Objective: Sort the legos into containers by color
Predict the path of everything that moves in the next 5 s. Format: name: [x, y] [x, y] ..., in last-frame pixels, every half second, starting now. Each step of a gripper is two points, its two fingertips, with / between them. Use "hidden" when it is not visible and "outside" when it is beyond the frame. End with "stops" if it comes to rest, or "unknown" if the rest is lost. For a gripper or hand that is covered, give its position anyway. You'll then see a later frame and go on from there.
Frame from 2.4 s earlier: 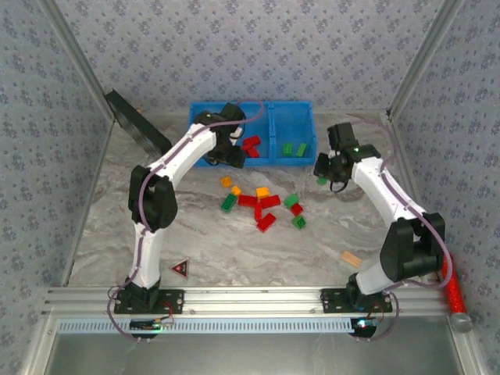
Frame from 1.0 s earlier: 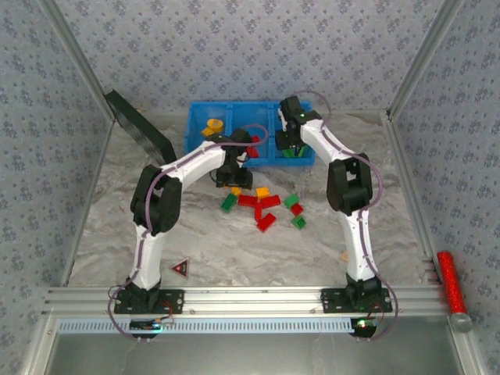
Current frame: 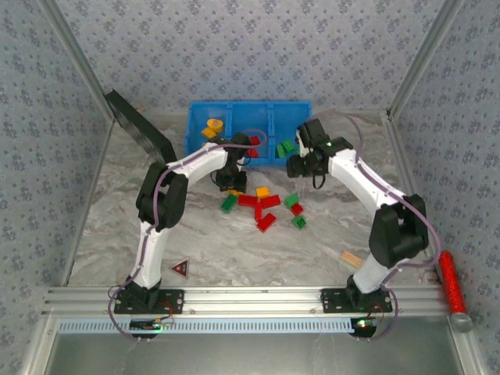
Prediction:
small yellow brick: [235, 191] [223, 163] [212, 136] [210, 138] [208, 140] [208, 141] [207, 141] [207, 141] [207, 141] hidden hidden
robot's left gripper: [231, 192]/[239, 193] [226, 178]/[234, 178] [216, 132]/[224, 132] [206, 140]/[213, 140] [203, 140]/[212, 140] [200, 140]/[214, 139] [180, 132]/[198, 132] [173, 177]/[191, 176] [179, 188]/[198, 185] [199, 189]/[218, 188] [223, 192]/[240, 195]
robot's right gripper: [292, 171]/[308, 169] [289, 203]/[307, 202] [284, 210]/[302, 208] [287, 211]/[302, 209] [291, 211]/[300, 209] [294, 209]/[302, 208] [274, 147]/[281, 146] [244, 132]/[251, 129] [239, 152]/[247, 147] [240, 149]/[253, 141] [270, 158]/[286, 152]

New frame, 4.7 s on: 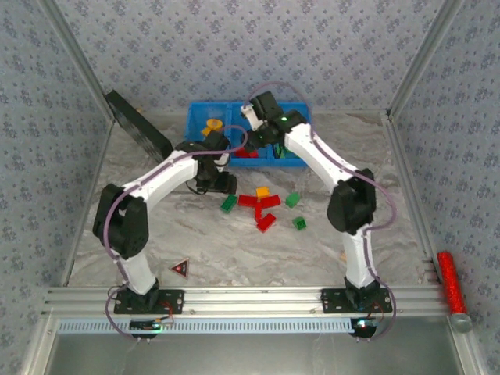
robot's left gripper: [213, 190]/[230, 191] [234, 190]/[249, 196] [238, 185]/[249, 198] [244, 192]/[251, 205] [245, 195]/[251, 207] [246, 201]/[248, 206] [248, 154]/[252, 157] [249, 138]/[253, 140] [249, 140]/[255, 143] [247, 142]/[257, 146] [211, 107]/[225, 109]
robot's right gripper: [248, 143]/[262, 135] [282, 178]/[299, 174] [305, 193]/[324, 192] [312, 193]/[332, 193] [314, 194]/[334, 194] [314, 193]/[333, 193] [307, 193]/[326, 193] [294, 194]/[313, 193] [281, 189]/[300, 188] [262, 191]/[280, 189] [232, 198]/[251, 199]

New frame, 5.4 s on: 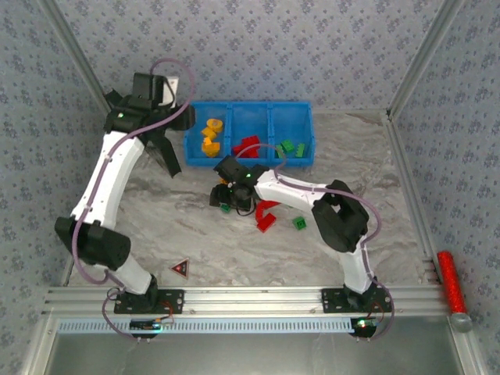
long green brick: [229, 203] [229, 203] [234, 204] hidden hidden [293, 148] stops
robot's left gripper: [173, 115]/[190, 115] [150, 138]/[169, 138] [153, 149]/[172, 148] [162, 178]/[179, 175] [186, 185]/[204, 183] [205, 186]/[223, 184] [216, 180]/[233, 178] [219, 179]/[236, 178] [221, 184]/[231, 183] [219, 186]/[226, 186] [207, 141]/[214, 141]
robot's right gripper: [216, 203]/[235, 206] [223, 205]/[239, 208] [232, 205]/[239, 206] [260, 181]/[268, 181] [294, 149]/[302, 148] [293, 141]/[300, 140] [287, 144]/[301, 143] [284, 140]/[301, 138] [288, 172]/[307, 171] [282, 211]/[301, 214] [276, 216]/[296, 226]

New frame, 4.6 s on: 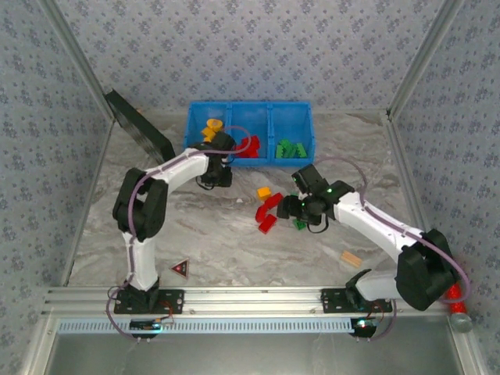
long red brick: [267, 223] [267, 223] [266, 224] [262, 224] [259, 225] [267, 223] [278, 221] [270, 152] hidden hidden [248, 145]
long red brick: [261, 213] [261, 213] [261, 213] hidden hidden hidden [240, 216] stops
robot's left gripper: [217, 184]/[224, 184] [202, 135]/[209, 134] [206, 135]/[213, 134] [205, 135]/[217, 134] [200, 123]/[213, 121] [193, 128]/[206, 125] [187, 126]/[201, 124] [175, 158]/[190, 155] [199, 196]/[215, 194] [217, 214]/[232, 209] [227, 222]/[243, 215]
robot's right gripper: [282, 214]/[301, 218] [275, 216]/[295, 226] [264, 215]/[285, 225] [259, 217]/[280, 227] [254, 216]/[266, 221] [257, 227]/[271, 228] [269, 229]/[277, 228] [266, 152]/[274, 151] [249, 145]/[255, 143] [242, 153]/[254, 146] [249, 144]/[266, 134]

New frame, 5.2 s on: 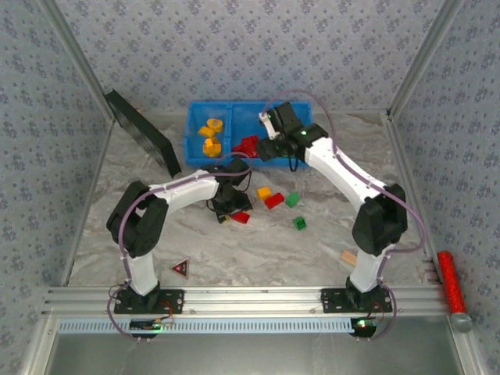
long red brick: [240, 216] [242, 219] [243, 222] [245, 225] [245, 225] [245, 225] [244, 227] [243, 206] hidden hidden hidden
robot's left gripper: [230, 219]/[246, 212] [233, 222]/[247, 215] [237, 220]/[243, 218] [229, 221]/[244, 214] [233, 233]/[249, 222] [239, 230]/[252, 215] [241, 233]/[249, 223] [240, 220]/[246, 215] [239, 154]/[245, 150] [242, 143]/[248, 139] [243, 148]/[256, 140]
robot's right gripper: [264, 149]/[282, 140] [294, 162]/[313, 157] [299, 188]/[319, 186] [300, 188]/[320, 186] [297, 185]/[317, 184] [295, 186]/[314, 184] [296, 185]/[315, 184] [296, 186]/[316, 186] [297, 193]/[317, 202] [291, 188]/[311, 198] [285, 188]/[305, 197]

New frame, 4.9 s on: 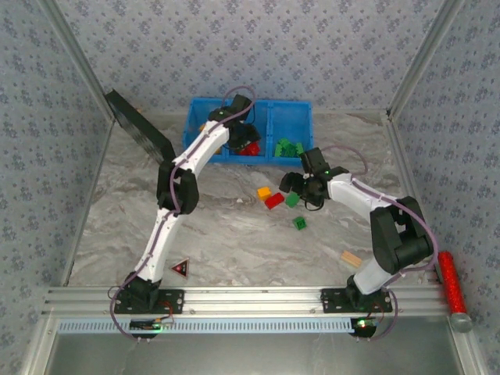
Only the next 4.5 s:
small green brick: [292, 200] [291, 200] [290, 200] [290, 200] [298, 202] hidden hidden [293, 152] stops
robot's left gripper: [243, 148]/[255, 141] [244, 135]/[259, 126] [237, 108]/[253, 99] [222, 111]/[241, 105] [209, 135]/[228, 130] [230, 180]/[249, 178] [244, 188]/[261, 181] [252, 189]/[269, 181] [257, 193]/[274, 185] [257, 199]/[273, 192]
robot's right gripper: [285, 188]/[306, 197] [286, 192]/[306, 201] [285, 195]/[303, 203] [287, 194]/[294, 197] [297, 200]/[304, 202] [301, 166]/[308, 168] [291, 141]/[297, 141] [285, 146]/[298, 146] [286, 134]/[304, 134] [314, 137]/[334, 139]

